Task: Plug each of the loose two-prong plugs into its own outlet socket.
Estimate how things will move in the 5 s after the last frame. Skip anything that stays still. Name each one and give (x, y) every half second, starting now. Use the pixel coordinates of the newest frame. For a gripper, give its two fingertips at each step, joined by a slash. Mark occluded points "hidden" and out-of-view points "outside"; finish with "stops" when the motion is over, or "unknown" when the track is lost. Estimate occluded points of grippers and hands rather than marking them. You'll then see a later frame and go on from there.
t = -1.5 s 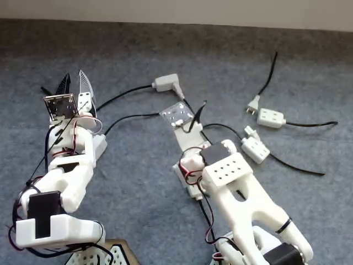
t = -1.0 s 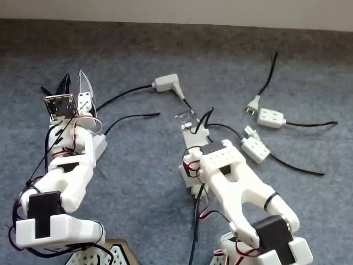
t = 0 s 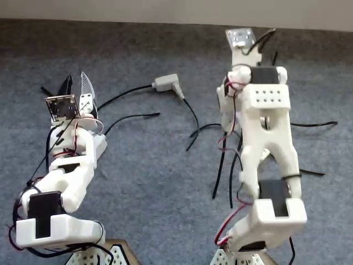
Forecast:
white socket with inserted plug and black cords: (231, 120) (228, 109) (225, 98) (223, 96) stops
white outlet socket with black cord: (255, 150) (255, 150) (255, 150) (255, 150) (255, 150) (255, 150) (255, 149) (255, 149) (255, 149) (255, 149) (259, 143)
right gripper: (223, 119)/(240, 119) (221, 109)/(237, 108) (218, 98)/(234, 97) (218, 86)/(243, 84) (224, 84)/(252, 83) (240, 103)/(268, 101) (246, 128)/(271, 120) (249, 155)/(270, 140) (249, 155)/(267, 140) (248, 155)/(264, 141) (252, 149)/(266, 136)

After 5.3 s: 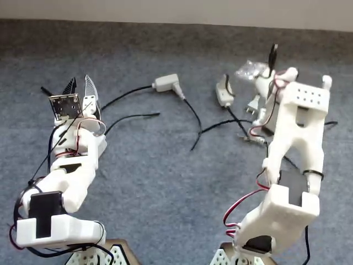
white outlet socket with black cord: (271, 125) (270, 129) (295, 135) (296, 133) (301, 125) (316, 106) (325, 81) (285, 55) (196, 95) (144, 128) (135, 115)
right gripper: (265, 130)/(279, 118) (265, 134)/(278, 122) (289, 139)/(303, 131) (291, 128)/(301, 139) (295, 118)/(306, 131) (309, 100)/(322, 112) (317, 76)/(332, 87) (277, 56)/(296, 60) (185, 115)/(206, 108) (194, 117)/(227, 106) (201, 130)/(232, 120)

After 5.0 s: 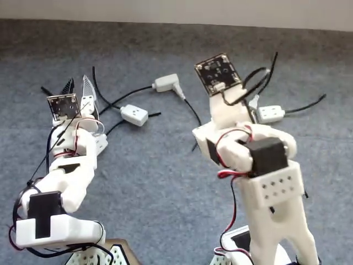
white outlet socket with black cord: (95, 146) (95, 146) (95, 146) (95, 146) (95, 146) (95, 146) (94, 146) (94, 146) (91, 143) (90, 142) (89, 140)
white two-prong plug with black cord: (86, 133) (86, 133) (86, 133) (86, 133) (86, 133) (86, 133) (86, 133) (86, 133) (83, 129) (82, 127) (81, 126)
left gripper: (72, 77)/(84, 75) (70, 66)/(83, 63) (74, 87)/(88, 86) (88, 120)/(96, 130) (91, 137)/(99, 152) (91, 137)/(100, 153) (89, 136)/(98, 156) (87, 136)/(97, 160) (86, 138)/(102, 170) (86, 137)/(97, 167) (85, 136)/(91, 164)
right gripper: (201, 130)/(232, 120) (234, 138)/(259, 135) (240, 156)/(262, 155) (240, 164)/(260, 164) (240, 165)/(260, 165) stops

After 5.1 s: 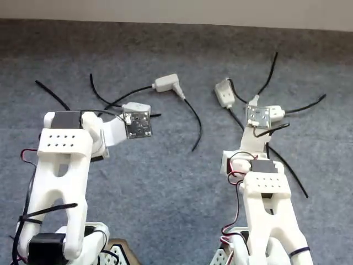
white outlet socket with black cord: (89, 140) (88, 138) (88, 137) (87, 136) (108, 139) (135, 143) (159, 149) (169, 162) (179, 174) (165, 169) (151, 163)
left gripper: (85, 135)/(90, 163) (84, 130)/(94, 152) (82, 128)/(92, 147) (80, 128)/(88, 145) (102, 131)/(107, 149) (130, 135)/(132, 154) (153, 142)/(156, 161) (162, 158)/(177, 172) (171, 173)/(197, 183) (138, 158)/(165, 168) (106, 143)/(133, 154)
right gripper: (239, 166)/(259, 167) (239, 170)/(259, 170) (238, 177)/(257, 178) (237, 181)/(256, 182) stops

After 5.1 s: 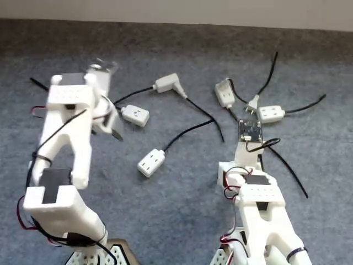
white two-prong plug with black cord: (79, 119) (79, 119) (79, 119) (79, 113) (97, 109) (119, 106) (138, 102) (149, 109) (154, 111) (153, 110) (149, 106)
left gripper: (94, 134)/(122, 141) (74, 116)/(100, 118) (71, 118)/(88, 115) (74, 115)/(87, 114) (91, 108)/(104, 106) (111, 99)/(123, 98) (129, 91)/(139, 88) (137, 103)/(146, 100) (140, 104)/(146, 101) (139, 103)/(144, 100) (136, 104)/(140, 100)
right gripper: (236, 182)/(254, 183) (236, 182)/(254, 183) (236, 182)/(254, 183) (236, 182)/(254, 183) (236, 182)/(254, 183) (236, 182)/(254, 183) (236, 182)/(254, 183) (236, 179)/(255, 180) (211, 161)/(231, 157) (187, 139)/(206, 132) (176, 116)/(195, 109)

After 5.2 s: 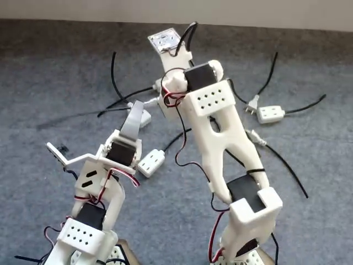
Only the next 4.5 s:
white two-prong plug with black cord: (148, 104) (150, 103) (154, 104) (150, 107) (143, 109) hidden hidden hidden hidden hidden
left gripper: (135, 104)/(139, 101) (139, 106)/(144, 103) (145, 109)/(150, 106) (142, 112)/(147, 109) (132, 115)/(137, 112) (123, 118)/(130, 117) (114, 122)/(123, 123) (132, 126)/(140, 129) (145, 130)/(152, 135) (143, 132)/(149, 139)
right gripper: (175, 108)/(193, 101) (176, 105)/(195, 98) (179, 103)/(197, 97) (213, 107)/(232, 104) (258, 119)/(277, 120) (257, 153)/(275, 155) (257, 187)/(273, 191) (257, 198)/(273, 203) (259, 203)/(275, 209) (262, 205)/(277, 212)

